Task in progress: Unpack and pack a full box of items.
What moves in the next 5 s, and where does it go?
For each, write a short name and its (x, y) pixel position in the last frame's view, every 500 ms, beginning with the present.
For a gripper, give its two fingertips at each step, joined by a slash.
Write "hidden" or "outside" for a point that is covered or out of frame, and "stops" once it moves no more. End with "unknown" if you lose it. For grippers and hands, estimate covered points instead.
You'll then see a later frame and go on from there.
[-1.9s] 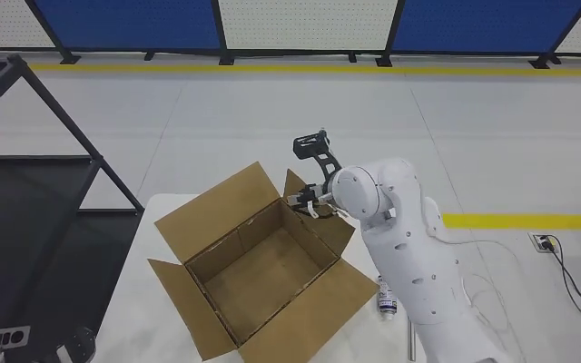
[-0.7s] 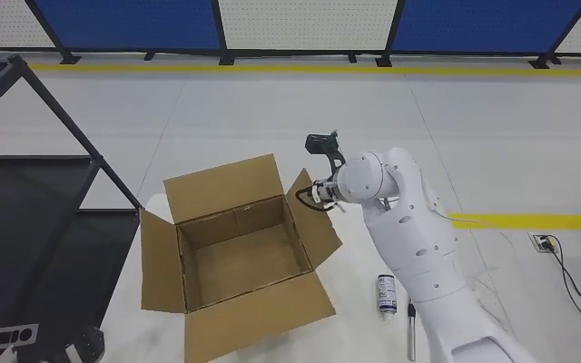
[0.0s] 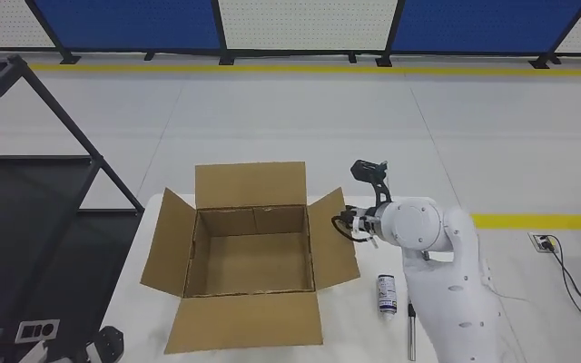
round metal part: hidden hidden (446, 312) (446, 312) (442, 290) (437, 263) (432, 236) (319, 188) (255, 199) (259, 219) hidden
robot's left gripper: (123, 335)/(36, 348) (128, 336)/(45, 347) (141, 338)/(61, 348) (167, 345)/(101, 350) (162, 345)/(92, 351) (161, 344)/(90, 350) (155, 341)/(77, 348) (125, 336)/(27, 349) (96, 324)/outside (63, 311)/outside (64, 310)/outside
robot's right gripper: (338, 215)/(339, 215) (338, 218)/(359, 222) (369, 218)/(416, 237) (424, 282)/(465, 323) (421, 288)/(466, 329) (435, 298)/(456, 317) (426, 231)/(443, 241) (299, 179)/(319, 177) (242, 203)/(260, 199) (252, 233)/(267, 228) (262, 244)/(277, 239)

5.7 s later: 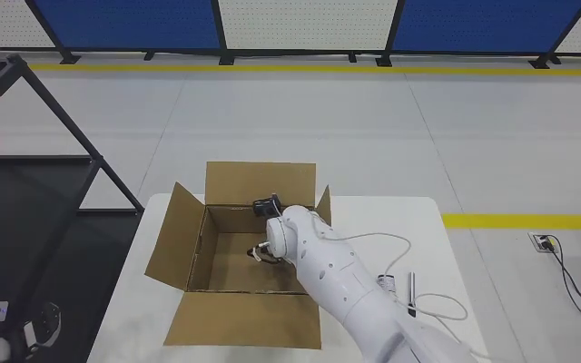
robot's left gripper: (64, 311)/outside (70, 313)/outside (90, 313)/outside (100, 316)/outside (121, 316)/(22, 316) (139, 316)/(51, 310) (120, 315)/(20, 315) (114, 316)/(9, 319) (120, 312)/(20, 313) stops
robot's right gripper: (261, 251)/(286, 244) (246, 237)/(293, 227) (230, 219)/(280, 206) (261, 227)/(319, 209) (361, 234)/(413, 242) (390, 284)/(439, 311) (390, 281)/(444, 303) (403, 295)/(466, 300) (404, 300)/(465, 304) (408, 305)/(444, 305) (402, 307)/(430, 307)

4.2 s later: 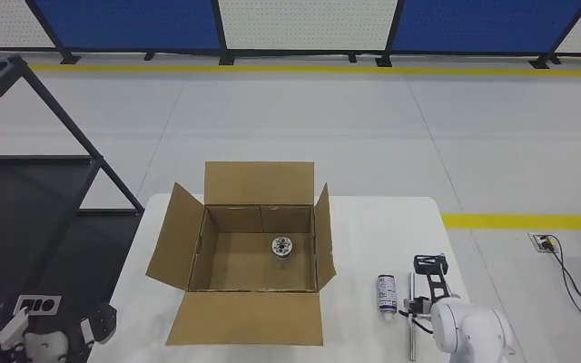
metal rod with black band: (412, 316) (412, 316) (412, 316) (412, 316) (414, 316) (424, 297) (426, 256) (412, 250) (340, 227) (269, 203) (250, 212)
robot's left gripper: (118, 312)/(17, 313) (118, 311)/(19, 311) (116, 313)/(16, 314) (117, 313)/(17, 315) (116, 312)/(14, 315) (118, 311)/(18, 312) (119, 311)/(18, 313) (95, 301)/outside (50, 287)/outside (46, 300)/outside (46, 299)/outside
robot's right gripper: (402, 302)/(460, 305) (404, 307)/(440, 306) (402, 308)/(428, 308) (402, 307)/(423, 307) (410, 307)/(413, 307) (426, 290)/(427, 290) (424, 244)/(425, 244) (422, 244)/(424, 244) (345, 175)/(347, 174) (241, 177)/(242, 175) (242, 184)/(243, 182)

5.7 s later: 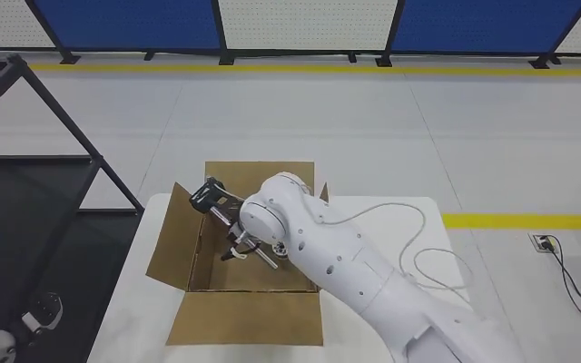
metal rod with black band: (242, 236) (251, 248) hidden hidden (256, 271) stops
robot's left gripper: (61, 297)/outside (61, 297)/outside (61, 297)/outside (61, 297)/outside (61, 297)/outside (85, 293)/outside (96, 295)/outside (102, 295)/(9, 296) (132, 293)/(52, 288) (143, 296)/(67, 291) (140, 302)/(59, 302)
robot's right gripper: (233, 231)/(234, 230) (247, 248)/(248, 247) (252, 259)/(253, 257) (250, 270)/(260, 255) (239, 247)/(254, 229) (218, 212)/(238, 192) (229, 191)/(254, 174) (307, 215)/(340, 202) (345, 279)/(406, 275) (350, 292)/(403, 300) (360, 290)/(411, 297)

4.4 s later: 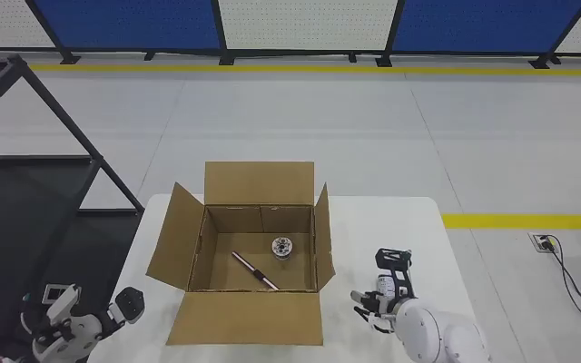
blue and white spray can: (387, 296) (386, 295) (386, 294) (389, 280) (360, 223) (302, 207) (240, 233) (253, 251) (260, 256) stops
robot's left gripper: (143, 295)/(68, 289) (139, 301)/(59, 299) (134, 309)/(40, 308) (128, 307)/(29, 304) (124, 307)/(23, 307) (92, 312)/outside (80, 312)/outside (85, 310)/outside (86, 309)/outside (84, 304)/outside (92, 300)/(3, 296)
robot's right gripper: (349, 294)/(404, 300) (358, 290)/(410, 298) (374, 293)/(398, 297) (377, 289)/(392, 292) (370, 220)/(387, 223) (252, 196)/(270, 185) (234, 242)/(247, 231) (249, 259)/(261, 248) (248, 267)/(267, 248) (234, 253)/(262, 227) (211, 213)/(253, 176)

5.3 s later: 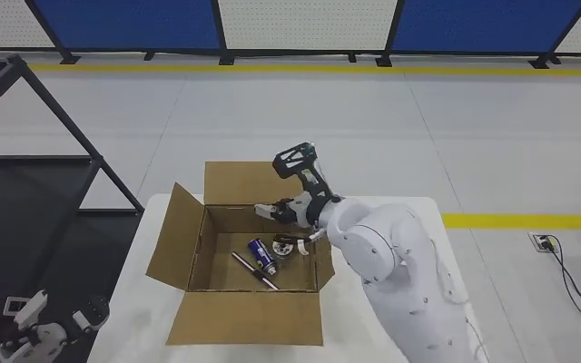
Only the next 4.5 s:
robot's left gripper: (107, 302)/(37, 294) (110, 304)/(44, 295) (115, 278)/(69, 266) (154, 260)/(125, 241) (189, 262)/(169, 240) (206, 268)/(196, 240) (209, 269)/(202, 240) (215, 276)/(211, 248) (208, 272)/(197, 245) (167, 263)/(127, 245)
robot's right gripper: (251, 211)/(303, 181) (260, 212)/(314, 185) (310, 204)/(353, 196) (297, 228)/(334, 225) (268, 230)/(305, 224) (252, 227)/(290, 230) (246, 231)/(286, 237) (252, 232)/(291, 238) (250, 233)/(290, 233) (282, 249)/(314, 233)

